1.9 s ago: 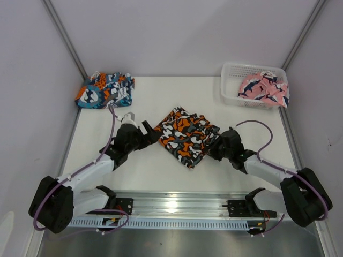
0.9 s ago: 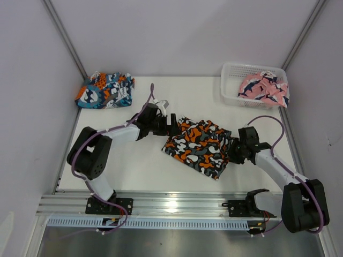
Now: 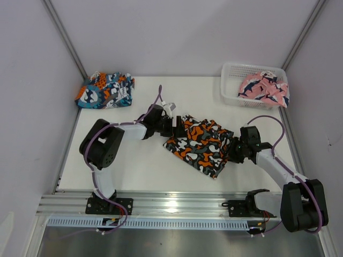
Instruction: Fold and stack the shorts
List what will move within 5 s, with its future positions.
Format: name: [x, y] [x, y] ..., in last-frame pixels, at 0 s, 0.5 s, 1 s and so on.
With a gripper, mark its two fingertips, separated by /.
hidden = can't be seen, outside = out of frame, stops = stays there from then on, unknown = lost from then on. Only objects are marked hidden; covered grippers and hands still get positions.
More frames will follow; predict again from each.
orange camouflage shorts: [200, 146] [200, 145] [195, 140] [177, 124] [151, 99] [126, 78] [117, 79] [114, 80] [110, 82] [109, 86] [106, 88]
robot's left gripper: [176, 135]/[187, 136] [180, 136]/[181, 136] [176, 133]/[176, 133] [165, 117]/[165, 117] [135, 81]/[135, 81] [105, 74]/[105, 74] [95, 68]/[95, 68] [93, 71]/[93, 71] [87, 74]/[87, 74] [85, 87]/[85, 87] [74, 94]/[83, 84]
robot's right gripper: [223, 157]/[225, 158] [222, 157]/[225, 158] [219, 149]/[219, 149] [199, 129]/[199, 129] [168, 92]/[168, 92] [148, 81]/[148, 81] [137, 78]/[137, 78] [143, 80]/[143, 80] [149, 75]/[150, 77] [154, 87]/[157, 91] [154, 82]/[158, 86]

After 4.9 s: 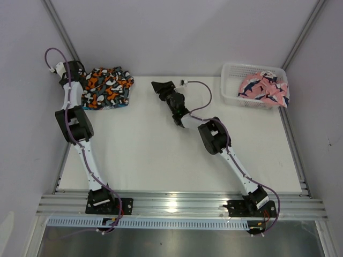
pink shark-print shorts: [264, 89] [264, 89] [264, 89] [264, 89] [264, 89] [263, 89] [261, 88] [248, 79] [198, 124] [178, 149] [175, 154]
robot's left gripper: [76, 92]/[82, 85] [72, 90]/[82, 78] [73, 75]/[84, 61] [115, 92]/[130, 80] [137, 118]/[154, 111] [136, 127]/[153, 121] [134, 129]/[152, 123] [132, 128]/[150, 122] [122, 125]/[140, 119] [117, 131]/[136, 125] [116, 154]/[133, 145]
robot's right gripper: [153, 83]/[157, 88] [157, 81]/[163, 87] [163, 73]/[173, 78] [204, 71]/[219, 78] [251, 83]/[266, 92] [266, 85]/[280, 93] [271, 90]/[271, 90] [254, 46]/[254, 46] [214, 78]/[216, 78] [202, 131]/[216, 131] [184, 157]/[195, 152]

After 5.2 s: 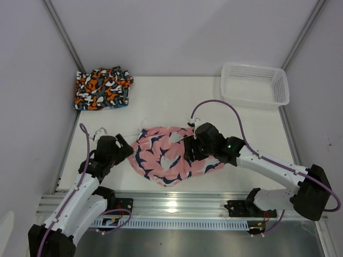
pink shark-print shorts: [175, 154] [175, 154] [174, 153] [174, 152] [170, 148] [164, 144] [157, 140] [157, 140] [154, 142] [149, 144] [149, 142]
robot's left gripper: [117, 159]/[132, 149] [128, 161]/[136, 151] [131, 158]/[135, 151] [133, 152]/[133, 152] [127, 130]/[127, 130] [126, 119]/[126, 119] [122, 113]/[122, 113] [121, 114]/[121, 114] [120, 113]/[120, 113] [117, 109]/[117, 109] [120, 110]/[120, 110]
robot's right gripper: [185, 157]/[195, 153] [190, 159]/[200, 155] [192, 158]/[201, 155] [192, 159]/[201, 156] [176, 176]/[185, 170] [152, 170]/[160, 162] [140, 169]/[151, 159] [138, 160]/[150, 152] [148, 157]/[148, 157] [159, 133]/[159, 133] [163, 144]/[174, 139]

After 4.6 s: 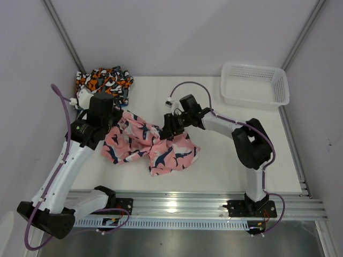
pink shark-print shorts: [148, 143] [149, 142] [150, 140] [150, 140] [150, 141] [145, 142] [137, 142] [128, 143] [132, 145] [151, 142] [139, 134]
robot's left gripper: [119, 111]/[119, 111] [120, 110]/[120, 110] [119, 110]/[119, 110] [119, 110]/[119, 110] [119, 110]/[119, 110] [117, 110]/[117, 110] [107, 98]/[107, 98] [81, 88]/[81, 88] [55, 87]/[55, 87] [116, 84]/[116, 84] [59, 82]/[59, 82]
robot's right gripper: [160, 139]/[165, 138] [159, 154]/[169, 146] [153, 180]/[161, 171] [150, 176]/[159, 169] [150, 175]/[155, 170] [161, 173]/[161, 173] [194, 156]/[194, 156] [195, 175]/[195, 175] [218, 150]/[218, 150] [230, 139]/[230, 139] [198, 161]/[198, 161]

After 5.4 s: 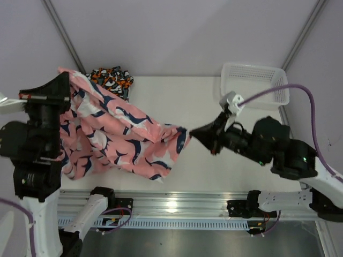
pink shark-print shorts: [115, 131] [139, 103] [134, 104] [134, 132] [149, 146] [163, 147] [170, 143] [176, 139] stops
robot's left gripper: [67, 71]/[67, 71] [84, 52]/[84, 52] [42, 67]/[42, 67] [55, 53]/[55, 53] [138, 98]/[138, 98] [164, 88]/[164, 88] [179, 88]/[186, 77] [168, 71]/[181, 61] [129, 93]/[144, 83] [131, 107]/[146, 99] [121, 116]/[134, 107]
robot's right gripper: [190, 130]/[190, 130] [214, 86]/[214, 86] [236, 103]/[236, 103] [226, 98]/[226, 98] [222, 130]/[222, 130] [237, 140]/[237, 140] [240, 151]/[240, 151] [252, 150]/[252, 150] [237, 127]/[251, 135] [174, 154]/[189, 150] [136, 171]/[149, 162]

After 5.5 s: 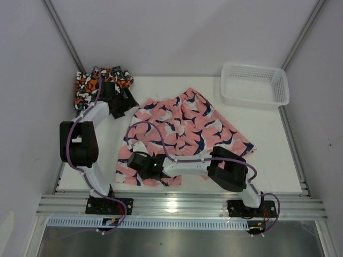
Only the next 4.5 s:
pink shark-print shorts: [177, 140] [182, 138] [186, 137] [186, 136] [187, 136] [192, 136] stops
robot's left gripper: [125, 114]/[138, 106] [126, 114]/[139, 105] [126, 115]/[139, 107] [122, 115]/[135, 106] [122, 115]/[135, 106] [128, 115]/[141, 106] [133, 115]/[146, 107] [143, 112]/[152, 108] [149, 111]/[149, 111] [144, 113]/[153, 109]
robot's right gripper: [143, 173]/[148, 170] [167, 174]/[170, 172] [141, 176]/[150, 170] [137, 188]/[147, 181] [139, 188]/[143, 185] [158, 190]/[158, 190] stops

